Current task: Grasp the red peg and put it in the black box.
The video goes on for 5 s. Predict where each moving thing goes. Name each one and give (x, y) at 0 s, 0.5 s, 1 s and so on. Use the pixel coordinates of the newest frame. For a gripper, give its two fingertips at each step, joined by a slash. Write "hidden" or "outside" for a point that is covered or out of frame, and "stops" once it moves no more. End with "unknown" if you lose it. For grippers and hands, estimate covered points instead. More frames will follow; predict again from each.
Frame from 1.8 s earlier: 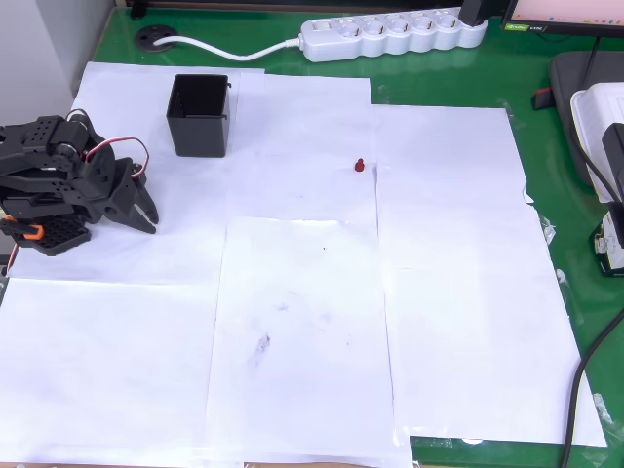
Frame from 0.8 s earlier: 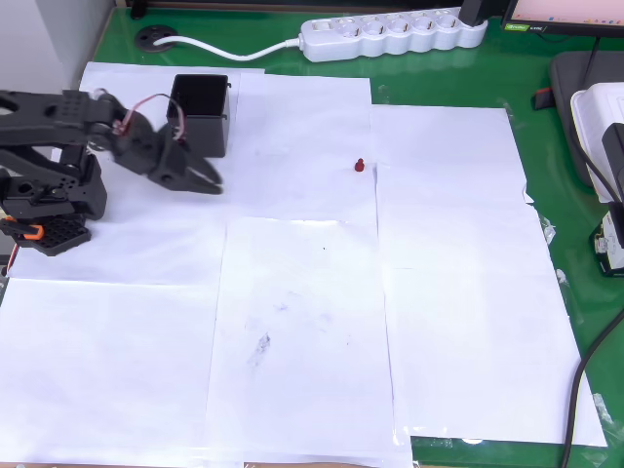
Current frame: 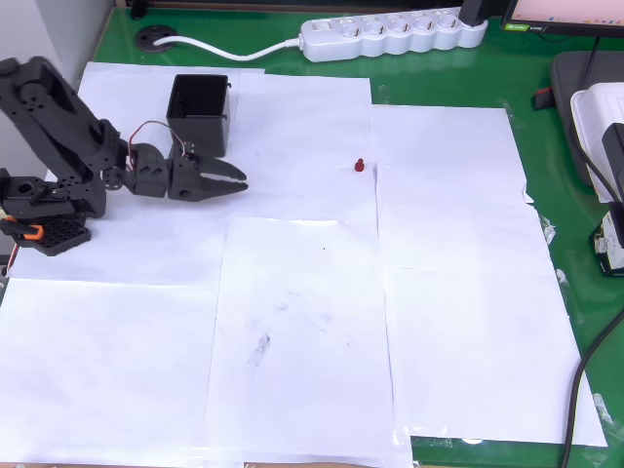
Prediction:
black robot gripper: (247, 186)/(246, 178) (265, 210)/(264, 201) (292, 215)/(291, 206) (296, 194)/(294, 185) (296, 186)/(291, 170) (297, 184)/(288, 159) (298, 181)/(286, 147) (312, 185)/(297, 149) (326, 189)/(309, 150) (339, 193)/(321, 152) (351, 192)/(332, 151)

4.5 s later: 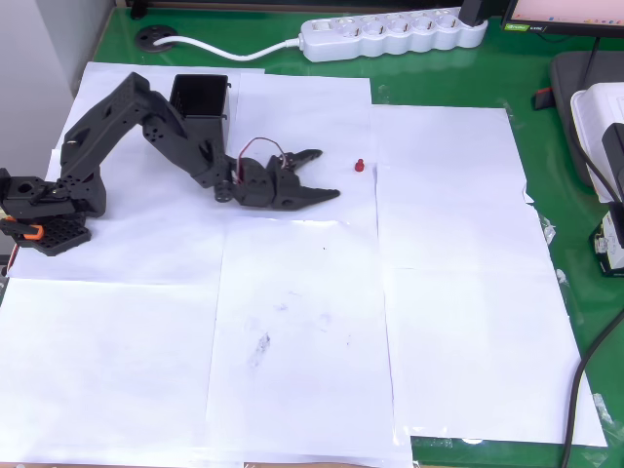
black robot gripper: (339, 193)/(321, 152) (351, 192)/(332, 151) (362, 191)/(343, 150) (369, 190)/(349, 149) (372, 189)/(356, 152) (370, 188)/(359, 160) (368, 188)/(360, 163) (368, 185)/(360, 163) (368, 181)/(361, 163) (369, 179)/(364, 166) (364, 178)/(361, 169)

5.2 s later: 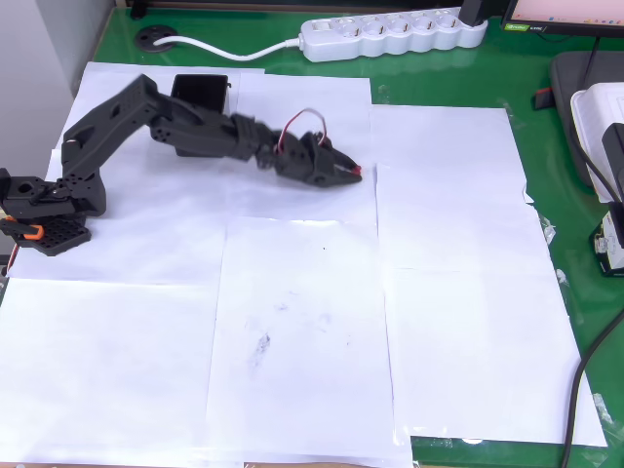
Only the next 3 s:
small red peg: (357, 172) (349, 82) (248, 38) hidden hidden hidden hidden
black robot gripper: (361, 178)/(358, 169) (354, 89)/(350, 78) (248, 45)/(246, 34) (219, 71)/(215, 59) (190, 97)/(185, 84) (218, 113)/(218, 100) (161, 213)/(163, 203)

